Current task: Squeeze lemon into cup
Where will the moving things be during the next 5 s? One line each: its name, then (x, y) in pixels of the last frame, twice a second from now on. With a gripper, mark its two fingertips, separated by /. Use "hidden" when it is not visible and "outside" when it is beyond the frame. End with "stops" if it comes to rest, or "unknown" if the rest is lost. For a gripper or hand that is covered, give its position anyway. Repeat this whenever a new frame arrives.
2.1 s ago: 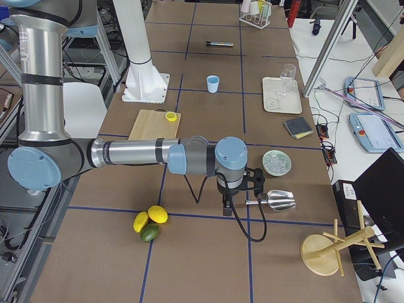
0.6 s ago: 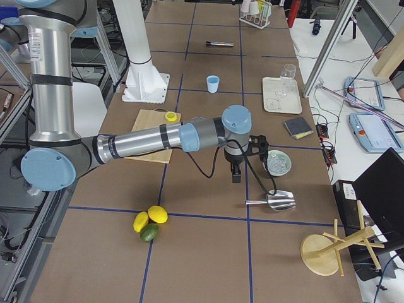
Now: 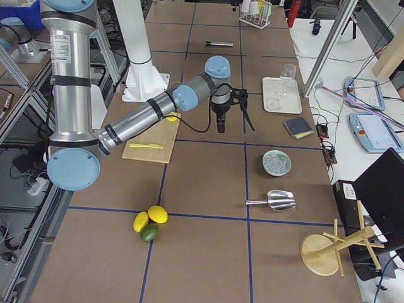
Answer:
robot's left gripper: (237, 7)/(234, 12) (237, 9)/(234, 14) (237, 9)/(234, 14) (237, 11)/(234, 15) (237, 15)/(234, 20) (237, 19)/(234, 25) stops
robot's right gripper: (221, 116)/(222, 132) (204, 98)/(202, 112) (185, 94)/(181, 106) (177, 100)/(174, 112) (174, 106)/(171, 118) (173, 109)/(170, 120) (172, 110)/(169, 121) (173, 111)/(170, 121) (173, 113)/(171, 121) stops

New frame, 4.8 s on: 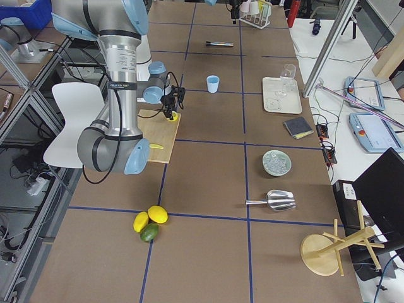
yellow lemon slice: (173, 116) (176, 114) (179, 110) (182, 105) (188, 98) (199, 86) (209, 76) (212, 76) (215, 76) hidden hidden
robot's right gripper: (174, 112)/(172, 120) (176, 111)/(174, 118) (178, 108)/(176, 115) (181, 104)/(178, 111) (188, 94)/(186, 101) (201, 80)/(199, 87) (211, 73)/(208, 79) (216, 73)/(214, 80) (217, 74)/(214, 80) (217, 72)/(214, 80) (216, 69)/(212, 80)

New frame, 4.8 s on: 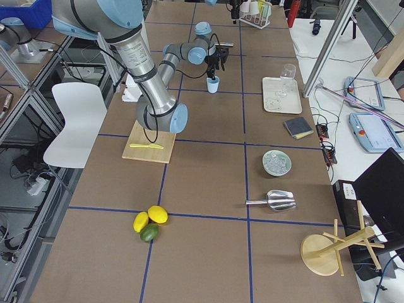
robot's left gripper: (237, 19)/(234, 25) (237, 21)/(234, 26) (233, 35)/(232, 41) (232, 37)/(230, 44) (228, 38)/(226, 45) (227, 39)/(225, 46) (227, 40)/(226, 47) (227, 40)/(226, 47) (226, 42)/(226, 47) (226, 44)/(226, 46) (228, 38)/(228, 40)
robot's right gripper: (217, 71)/(213, 80) (214, 70)/(210, 81) (217, 77)/(214, 88) (225, 86)/(225, 97) (235, 94)/(236, 106) (238, 99)/(240, 111) stops

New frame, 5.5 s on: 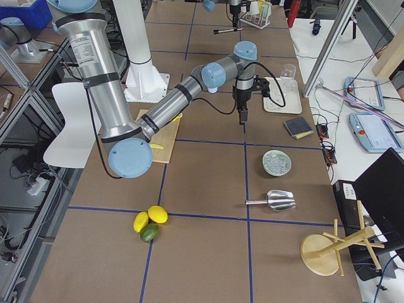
steel muddler with black tip: (228, 30) (236, 21) (244, 11) (249, 8) (251, 10) (252, 13) (246, 21) (238, 29) (229, 37) (222, 44) (216, 51)
robot's left gripper: (240, 25)/(239, 27) (250, 12)/(250, 15) (256, 2)/(256, 4) outside outside (260, 6)/(258, 8) (255, 12)/(253, 14) (248, 19)/(246, 20) (235, 28)/(234, 29) (222, 39)/(221, 41) (218, 44)/(216, 46)
robot's right gripper: (236, 121)/(239, 135) (229, 142)/(231, 160) (228, 156)/(230, 174) (232, 160)/(235, 178) (235, 158)/(236, 177) (230, 166)/(231, 186) (226, 183)/(226, 205) (226, 187)/(226, 210) (227, 185)/(227, 208) stops

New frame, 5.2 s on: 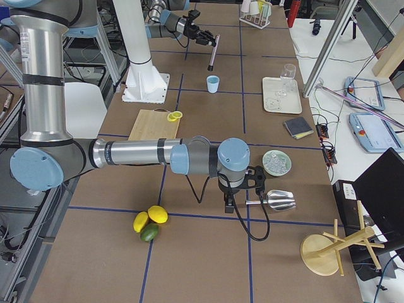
steel muddler with black tip: (214, 53) (214, 56) (214, 59) (215, 62) (215, 65) (216, 67) (217, 69) (217, 69) (218, 63) (221, 56) (227, 45)
robot's left gripper: (218, 45)/(216, 47) (218, 48)/(216, 51) (218, 51)/(216, 53) (218, 53)/(216, 55) (219, 54)/(218, 56) (220, 57)/(218, 59) (220, 61)/(218, 63) (220, 63)/(218, 65) (220, 60)/(218, 62) (223, 46)/(221, 48) (230, 35)/(228, 38)

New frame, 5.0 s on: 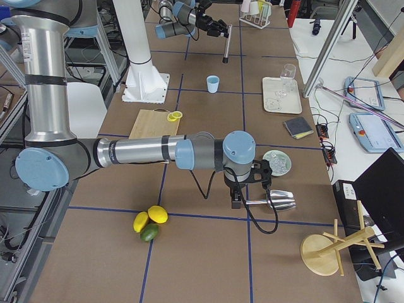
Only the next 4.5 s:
steel muddler with black tip: (228, 44) (234, 38) (235, 33) (229, 30) (224, 25) (221, 24) (218, 28) (217, 31) (217, 33) (218, 35)
robot's left gripper: (231, 35)/(228, 37) (238, 27)/(235, 30) (239, 25)/(236, 28) (234, 24)/(231, 26) (231, 21)/(228, 22) (227, 22)/(225, 23) (224, 29)/(223, 31) (224, 36)/(223, 38) stops
robot's right gripper: (234, 180)/(235, 203) (235, 179)/(237, 202) (235, 179)/(236, 202) (232, 182)/(233, 205) (231, 184)/(231, 207) (231, 183)/(231, 206) (231, 182)/(232, 205) (232, 180)/(233, 203) (233, 177)/(234, 200) (234, 172)/(236, 195)

